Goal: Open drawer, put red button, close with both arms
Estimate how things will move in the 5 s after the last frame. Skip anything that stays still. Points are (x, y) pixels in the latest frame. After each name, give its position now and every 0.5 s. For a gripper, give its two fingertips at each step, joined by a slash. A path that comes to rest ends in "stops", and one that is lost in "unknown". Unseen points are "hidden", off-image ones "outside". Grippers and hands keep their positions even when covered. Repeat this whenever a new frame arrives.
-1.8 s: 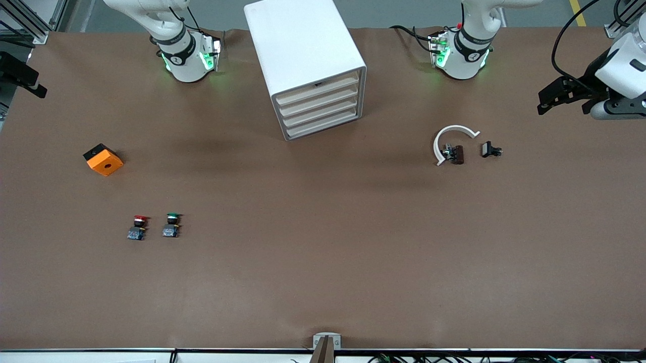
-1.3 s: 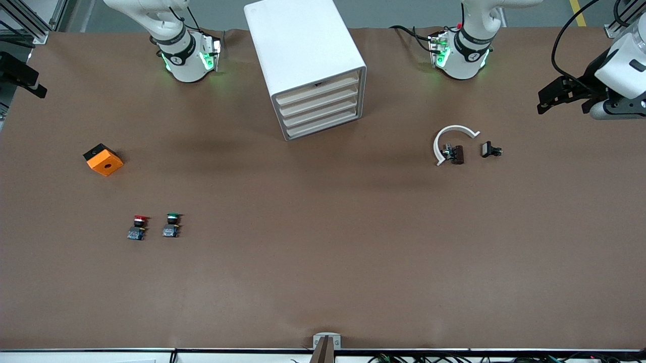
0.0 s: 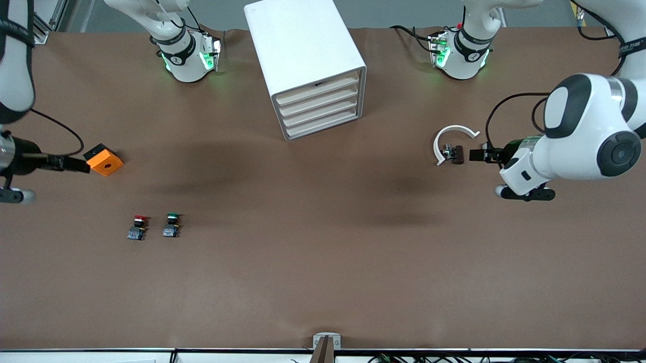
red push button: (137, 228) (137, 228) (137, 228) (137, 228) (137, 228) (137, 228) (137, 228) (137, 228) (138, 227) (140, 224) (134, 206)
robot's left gripper: (472, 156)/(503, 157) (437, 166)/(466, 164) (396, 171)/(423, 158) (370, 163)/(390, 142) (362, 151)/(374, 127) (347, 128)/(357, 106) (345, 113)/(353, 93) (344, 103)/(347, 91) (342, 90)/(344, 83) stops
robot's right gripper: (52, 167)/(87, 170) (81, 209)/(112, 211) (96, 227)/(124, 230) (109, 231)/(136, 235) (116, 231)/(142, 236) (120, 230)/(146, 235) (121, 230)/(146, 234) (130, 232)/(142, 234) (131, 232)/(141, 234) (135, 228)/(145, 230) (131, 212)/(142, 214)

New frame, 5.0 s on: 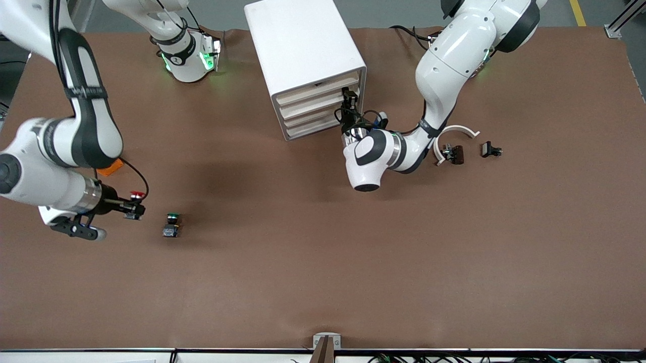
red push button: (134, 206) (125, 170) (139, 154) (160, 153) (203, 144) (248, 132) (282, 129) (316, 126) (339, 124) stops
white cabinet drawer: (310, 73) (314, 84) (319, 98) (324, 111) stops
robot's left gripper: (343, 89)/(344, 87) (349, 100)/(349, 98) (353, 113)/(354, 110) (358, 124)/(359, 121) (357, 130)/(360, 118) (359, 145)/(368, 124) (366, 156)/(383, 134) (370, 180)/(389, 159) (376, 197)/(397, 178) (373, 209)/(395, 193) (371, 206)/(395, 191)
robot's right gripper: (131, 210)/(142, 213) (120, 173)/(133, 177) (135, 158)/(148, 163) (154, 156)/(166, 162) (199, 146)/(210, 153) (245, 132)/(256, 140) (294, 128)/(303, 137) (321, 127)/(328, 136) (334, 121)/(340, 130) (335, 121)/(342, 131) (334, 113)/(348, 134)

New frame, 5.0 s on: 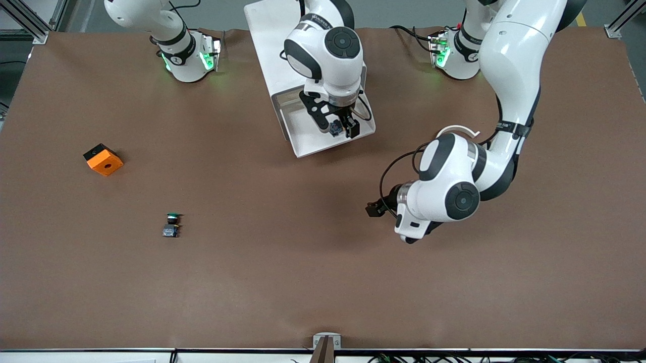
white cabinet drawer: (324, 111) (324, 111) (324, 111) (324, 110) (321, 105) (317, 92) (312, 79) (310, 72) stops
robot's left gripper: (370, 206)/(394, 191) (359, 194)/(385, 181) (346, 173)/(373, 163) (334, 156)/(360, 147) (326, 146)/(352, 137) (320, 136)/(346, 128) (315, 127)/(341, 118) (309, 118)/(334, 109) (305, 113)/(330, 104) (304, 115)/(329, 106) (322, 147)/(349, 134)
robot's right gripper: (334, 113)/(349, 134) (296, 130)/(321, 150) (202, 156)/(236, 168) (104, 148)/(143, 153) (28, 136)/(70, 137) (3, 134)/(48, 135) outside/(45, 129) outside/(35, 112) outside/(37, 102) (1, 92)/(45, 93) (0, 93)/(45, 93)

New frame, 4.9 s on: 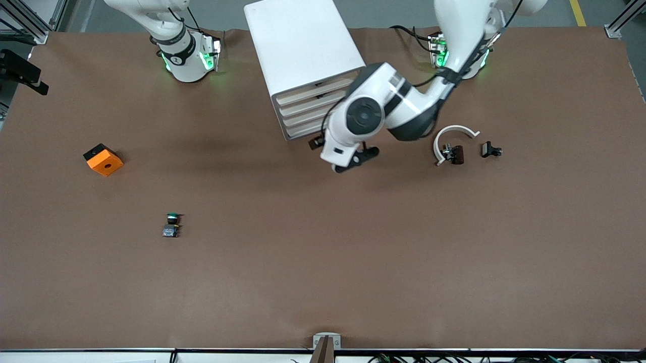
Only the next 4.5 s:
robot's left gripper: (318, 143)/(344, 131) (359, 162)/(387, 149) (395, 168)/(427, 156) (430, 151)/(466, 145) (478, 132)/(516, 132) (517, 122)/(555, 126) (529, 136)/(569, 141) (537, 138)/(578, 141) (543, 127)/(585, 130) (543, 136)/(585, 139)

